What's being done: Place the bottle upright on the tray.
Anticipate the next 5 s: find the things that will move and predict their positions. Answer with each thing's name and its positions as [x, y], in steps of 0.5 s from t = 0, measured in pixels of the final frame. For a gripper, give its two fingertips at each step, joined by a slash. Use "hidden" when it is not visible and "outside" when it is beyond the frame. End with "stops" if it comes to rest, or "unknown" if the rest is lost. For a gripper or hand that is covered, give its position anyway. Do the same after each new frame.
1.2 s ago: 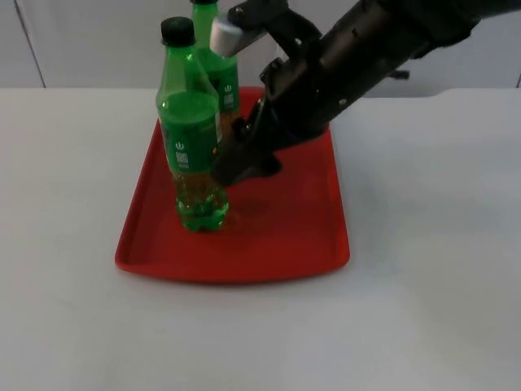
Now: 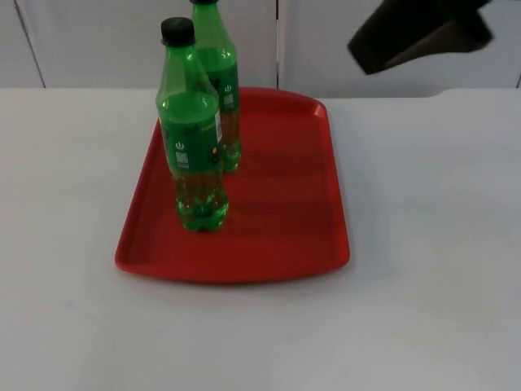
robot's right gripper: [383, 39]/[426, 5] outside outside outside outside outside outside outside outside outside outside

